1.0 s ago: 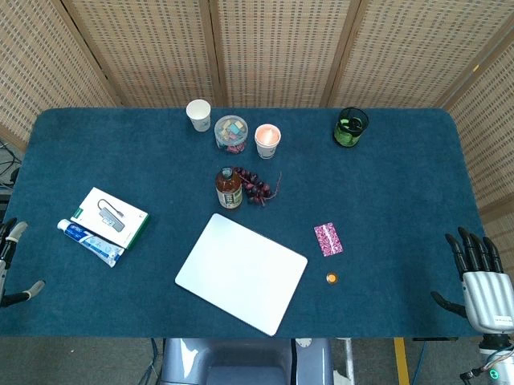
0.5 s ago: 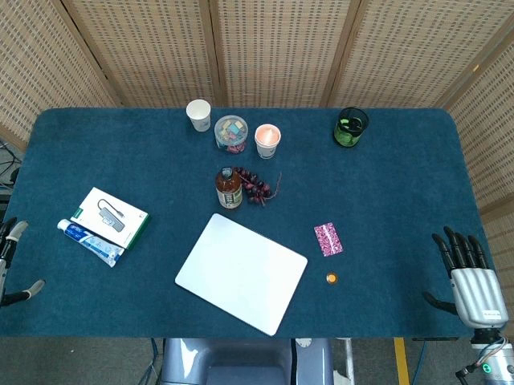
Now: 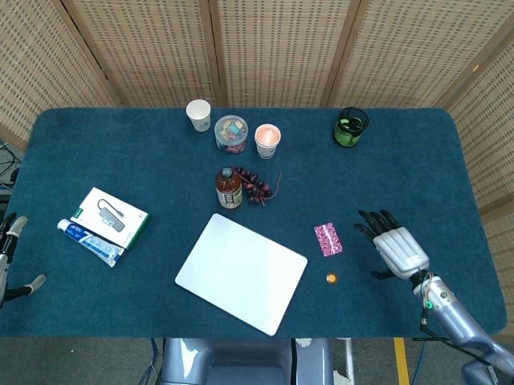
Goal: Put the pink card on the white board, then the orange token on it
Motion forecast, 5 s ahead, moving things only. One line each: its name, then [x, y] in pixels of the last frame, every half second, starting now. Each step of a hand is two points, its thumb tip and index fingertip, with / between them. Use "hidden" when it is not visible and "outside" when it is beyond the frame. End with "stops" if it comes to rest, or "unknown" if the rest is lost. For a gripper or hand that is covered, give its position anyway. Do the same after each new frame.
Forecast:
pink patterned card: [328, 239] [328, 239] [328, 239] [328, 239] [329, 242] [327, 242] [299, 256] [256, 271] [247, 265] stops
left robot hand: [45, 277]/[25, 218] [47, 275]/[30, 217] [47, 274]/[31, 216] [48, 274]/[31, 216] [48, 274]/[31, 216] [49, 274]/[32, 216] [49, 275]/[33, 217] [50, 276]/[34, 217] [51, 276]/[36, 217] [53, 278]/[40, 220] [55, 279]/[43, 221]
right robot hand: [372, 274]/[355, 225] [349, 250]/[333, 209] [338, 254]/[323, 215] [337, 256]/[322, 220] [337, 257]/[323, 224] [335, 257]/[322, 223] [310, 272]/[292, 235] [269, 286]/[248, 249] [268, 281]/[241, 235] [307, 277]/[287, 239] [341, 287]/[328, 256]

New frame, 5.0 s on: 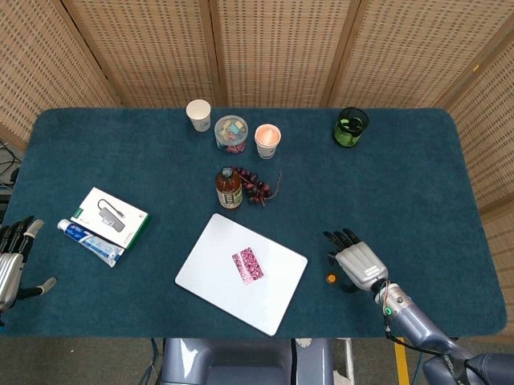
round orange token: [332, 278] [332, 278] [332, 278] [332, 278] [333, 280] [326, 279] [295, 269] [247, 264] stops
right robot hand: [341, 287]/[328, 256] [336, 289]/[326, 258] [333, 289]/[324, 261] [333, 288]/[325, 264] [333, 287]/[328, 270] [326, 285]/[323, 270] [294, 277]/[291, 262] [250, 273]/[244, 257] [251, 271]/[237, 237] [279, 260]/[266, 219] [346, 251]/[335, 197]

